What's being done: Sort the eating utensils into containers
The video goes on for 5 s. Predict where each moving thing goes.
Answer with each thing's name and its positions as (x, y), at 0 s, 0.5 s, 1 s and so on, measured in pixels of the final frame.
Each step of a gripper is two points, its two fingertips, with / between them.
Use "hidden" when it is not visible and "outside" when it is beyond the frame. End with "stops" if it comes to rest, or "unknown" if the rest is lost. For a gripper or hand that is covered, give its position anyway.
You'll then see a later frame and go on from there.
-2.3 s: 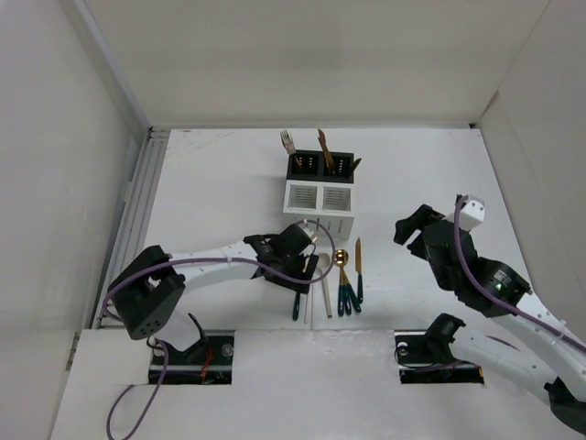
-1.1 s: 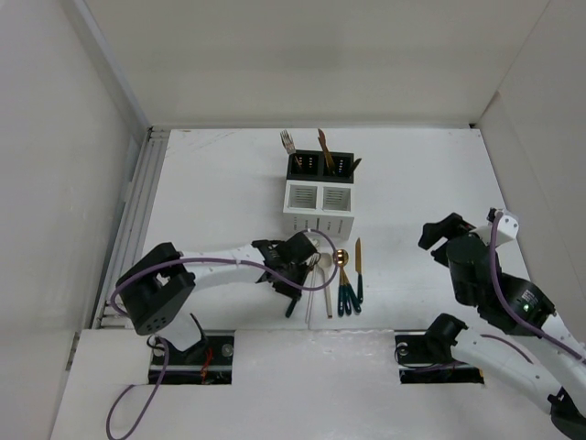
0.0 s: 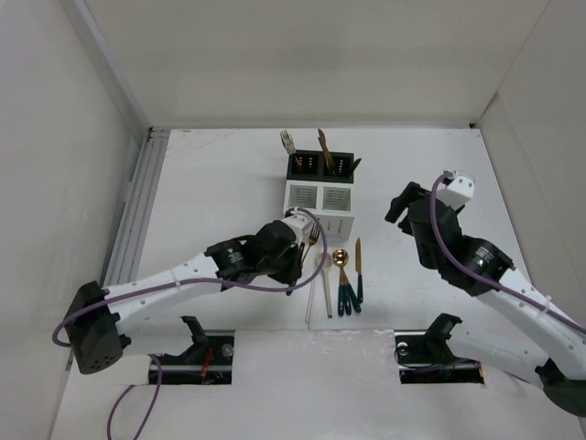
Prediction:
gold fork with dark green handle: (302, 260) (288, 169) (293, 129) (300, 149) (305, 162) stops
gold knife with dark green handle: (359, 270) (359, 270) (359, 270) (359, 270) (359, 270) (359, 270) (359, 270) (359, 270) (360, 272) (365, 271) (386, 227)
robot's left gripper: (297, 272)/(301, 273) (292, 168)/(296, 169) (294, 139)/(298, 140) (304, 139)/(308, 140) (291, 145)/(318, 150) (272, 129)/(304, 135) (232, 188)/(265, 189) (228, 189)/(261, 189) (226, 191)/(260, 190) stops
robot's right gripper: (394, 199)/(422, 209) (369, 182)/(398, 190) (375, 165)/(403, 173) (384, 161)/(413, 169) (383, 161)/(412, 168) (368, 198)/(391, 200) (362, 265)/(375, 266) (357, 277)/(368, 277) (361, 281)/(371, 282) (365, 280)/(365, 280) (382, 239)/(383, 240)

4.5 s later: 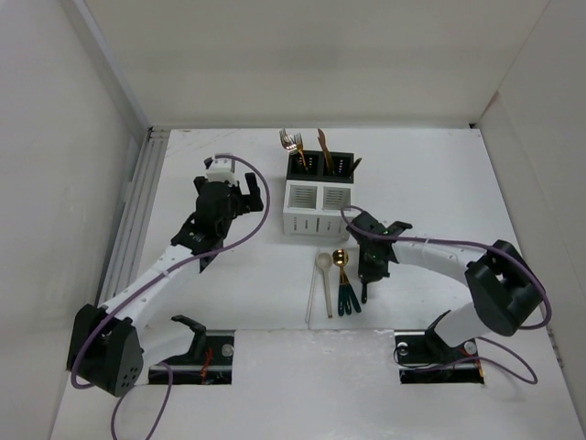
gold knife with dark green handle: (365, 271) (388, 222) (349, 134) (334, 131) (331, 137) hidden hidden hidden (343, 160) stops
robot's left gripper: (224, 189)/(258, 188) (223, 191)/(257, 190) (222, 192)/(256, 190) (216, 195)/(249, 191) (215, 195)/(249, 191) (215, 195)/(249, 192) (217, 196)/(250, 192) (224, 201)/(256, 198) (230, 205)/(262, 206) (215, 204)/(250, 211) (211, 198)/(245, 212)
robot's right gripper: (365, 280)/(365, 280) (384, 234)/(385, 234) (350, 147)/(351, 147) (337, 139)/(338, 139) (332, 145)/(334, 145) (325, 149)/(340, 148) (313, 144)/(347, 136) (354, 270)/(358, 269) (358, 301)/(367, 300) (354, 303)/(363, 302) (349, 296)/(357, 295)

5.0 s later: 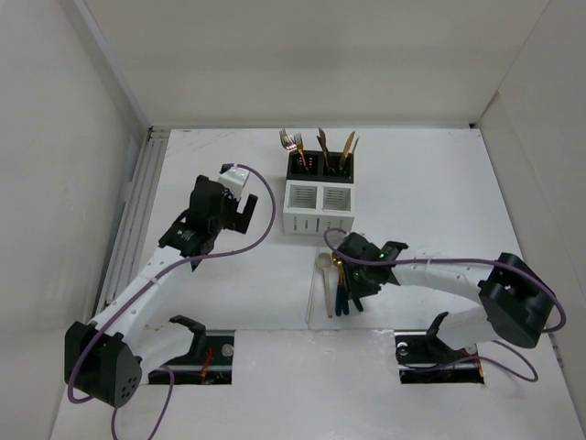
gold spoon with dark green handle: (349, 281) (363, 274) (354, 230) (339, 177) (335, 173) (331, 189) (331, 197) stops
gold spoon with dark green handle: (342, 283) (350, 283) (352, 285) stops
robot's left gripper: (211, 198)/(245, 212) (212, 200)/(245, 213) (213, 200)/(246, 213) (214, 201)/(248, 212) (217, 206)/(250, 215) (217, 205)/(250, 213) (232, 206)/(261, 220) (291, 252)/(305, 280) (300, 270)/(313, 288) (297, 281)/(311, 291) (299, 280)/(313, 290)
robot's right gripper: (349, 296)/(357, 295) (365, 292)/(367, 292) (377, 266)/(379, 266) (341, 175)/(344, 175) (332, 177)/(334, 177) (325, 190)/(343, 189) (330, 178)/(357, 177) (348, 195)/(376, 200) (383, 208)/(411, 216) (391, 210)/(419, 218) (394, 214)/(423, 222)

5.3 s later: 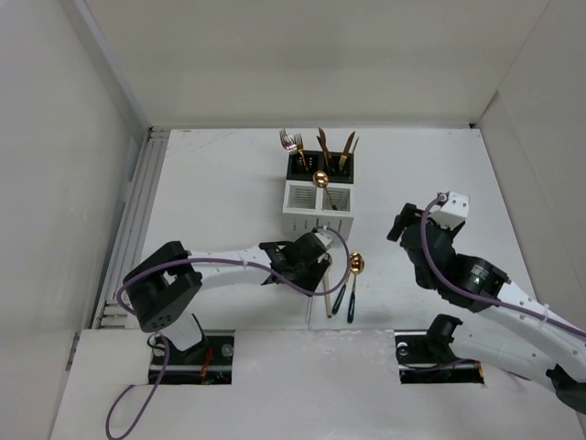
white chopstick: (311, 285) (306, 284) (299, 281) (293, 279) (298, 269) (309, 257) (320, 211) (306, 157) (297, 170) (295, 192) (296, 194)
robot's left gripper: (300, 280)/(314, 289) (300, 280)/(303, 282) (297, 276)/(305, 280) (295, 276)/(297, 276) (291, 278)/(292, 279) (301, 270)/(302, 271) (325, 216)/(326, 217) (300, 140)/(302, 141) (297, 167)/(305, 170) (277, 162)/(308, 170) (248, 170)/(283, 176)
robot's right gripper: (398, 215)/(428, 223) (400, 217)/(430, 225) (401, 220)/(431, 228) (403, 219)/(434, 228) (401, 218)/(433, 225) (394, 214)/(426, 221) (385, 199)/(419, 205) (390, 164)/(424, 173) (395, 166)/(429, 174) (379, 188)/(414, 190) (357, 270)/(376, 270)

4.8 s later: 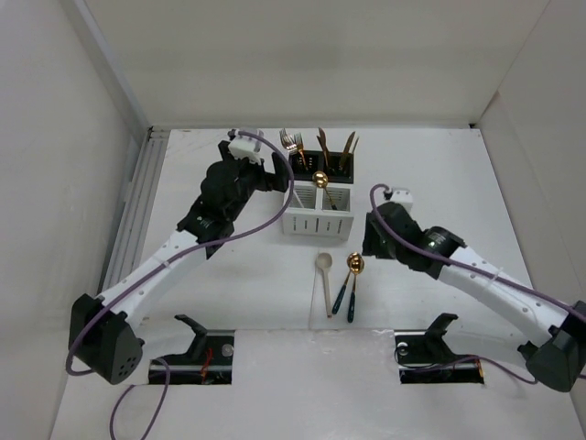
gold spoon with dark green handle: (353, 289) (353, 289) (353, 289) (350, 277) (355, 218) (344, 170) (340, 175) (334, 189) (331, 197) stops
robot's left gripper: (255, 153)/(290, 162) (242, 186)/(276, 191) (238, 186)/(273, 191) (234, 186)/(269, 189) (228, 190)/(262, 191) (221, 192)/(255, 189) (225, 191)/(258, 189) (226, 191)/(259, 189) (230, 190)/(261, 190) (244, 201)/(273, 203) (243, 215)/(272, 216)
robot's right gripper: (364, 244)/(383, 245) (348, 295)/(363, 294) (345, 306)/(357, 305) (353, 300)/(354, 300) (354, 232)/(356, 232) (351, 180)/(353, 180) (343, 181)/(345, 181) (330, 194)/(345, 193) (329, 176)/(354, 175) (338, 263)/(356, 261) (336, 295)/(348, 292)

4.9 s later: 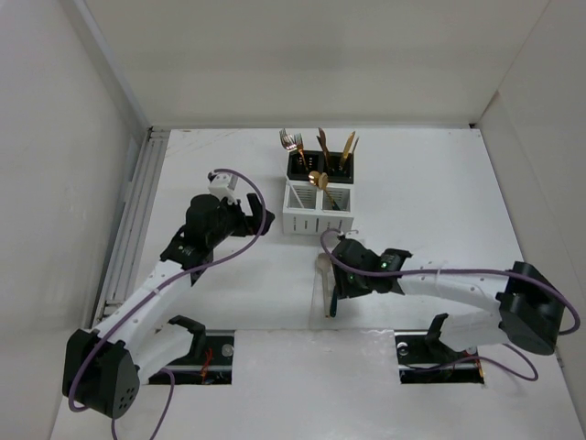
gold spoon with dark green handle: (336, 284) (336, 284) (339, 285) (361, 273) (360, 194) (342, 166) hidden hidden (343, 201) stops
robot's left gripper: (244, 213)/(273, 214) (241, 220)/(270, 221) (239, 222)/(269, 221) (238, 223)/(268, 222) (241, 224)/(269, 222) (241, 226)/(268, 220) (240, 224)/(267, 218) (267, 218)/(293, 238) (290, 259)/(317, 275) (296, 281)/(315, 291) (302, 288)/(321, 298)
robot's right gripper: (337, 292)/(349, 290) (329, 292)/(341, 290) (334, 291)/(342, 290) (363, 282)/(363, 282) (364, 192)/(365, 192) (340, 169)/(341, 169) (326, 179)/(347, 179) (334, 177)/(367, 181) (367, 204)/(399, 218) (385, 213)/(416, 231) (397, 215)/(427, 234)

